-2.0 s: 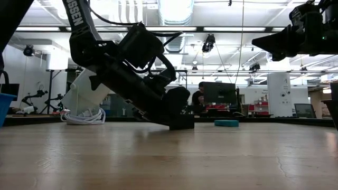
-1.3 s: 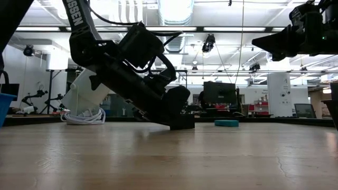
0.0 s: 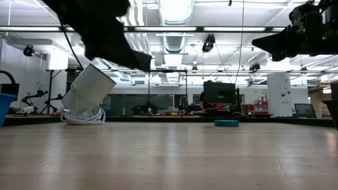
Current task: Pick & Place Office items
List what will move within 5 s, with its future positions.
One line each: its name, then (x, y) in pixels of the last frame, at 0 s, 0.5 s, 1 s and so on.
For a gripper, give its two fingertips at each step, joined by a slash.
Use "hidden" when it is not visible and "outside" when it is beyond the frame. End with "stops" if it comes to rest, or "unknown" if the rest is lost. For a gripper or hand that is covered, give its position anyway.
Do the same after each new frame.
small black box: (136, 60) (82, 49) (15, 45) hidden hidden hidden hidden hidden hidden hidden hidden
robot's left gripper: (137, 67)/(139, 65) (84, 58)/(84, 54) outside outside outside outside outside outside outside (84, 11)/outside (124, 37)/(130, 35)

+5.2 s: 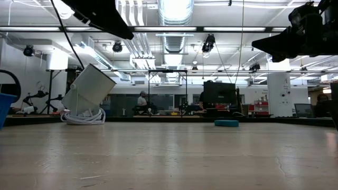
teal rectangular case: (227, 123) (227, 123) (227, 123) (227, 123) (227, 123) (226, 123) (226, 123) (225, 123) (213, 124) (178, 127) (144, 132)
robot's right gripper: (251, 44)/(251, 44) (251, 44)/(251, 44) (251, 45)/(251, 45) (246, 66)/(246, 66) (229, 84)/(229, 84) (221, 104)/(221, 104) (221, 115)/(221, 115) (223, 122)/(223, 122) (216, 121)/(216, 121) (183, 130)/(183, 130) (140, 125)/(140, 125)

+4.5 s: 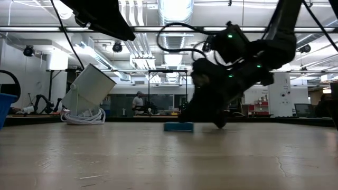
teal rectangular case: (178, 127) (144, 132) (137, 132) stops
robot's left gripper: (129, 38)/(135, 38) (129, 38)/(135, 38) (129, 38)/(135, 38) (129, 38)/(135, 38) (128, 41)/(134, 41) (127, 42)/(133, 42) (128, 41)/(134, 42) (128, 41)/(134, 42) (128, 41)/(134, 41) (128, 41)/(135, 41) (138, 43)/(140, 39)
robot's right gripper: (183, 130)/(183, 130) (140, 125)/(140, 125) (133, 115)/(134, 115) (153, 78)/(153, 78) (201, 12)/(201, 12) (240, 19)/(240, 19) (264, 19)/(263, 19) (274, 24)/(274, 24) (279, 32)/(279, 32) (279, 36)/(279, 36) (279, 35)/(279, 35)

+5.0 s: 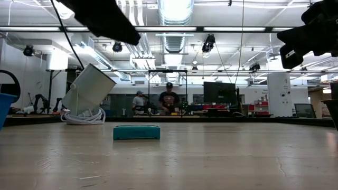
teal rectangular case: (137, 132) (137, 132) (137, 132) (137, 132) (137, 132) (137, 132) (137, 128) (137, 121) (117, 105) (67, 75) (13, 59)
robot's left gripper: (138, 43)/(140, 39) (152, 56)/(154, 51) (150, 86)/(152, 82) (144, 118)/(146, 117) (140, 131)/(141, 131) (138, 134)/(139, 135) (138, 134)/(139, 135) (139, 134)/(139, 135) (139, 97)/(140, 95) (98, 67)/(98, 59) outside

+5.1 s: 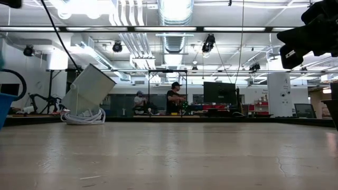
robot's left gripper: outside outside outside outside outside outside outside outside outside (141, 19)/(141, 19) (127, 23)/(127, 23)

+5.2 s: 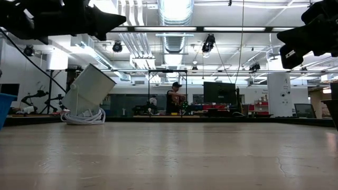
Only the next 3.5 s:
robot's left gripper: (126, 20)/(126, 20) (121, 11)/(121, 11) (90, 9)/(90, 9) (76, 11)/(76, 11) (83, 25)/(82, 24) (84, 29)/(83, 28) stops

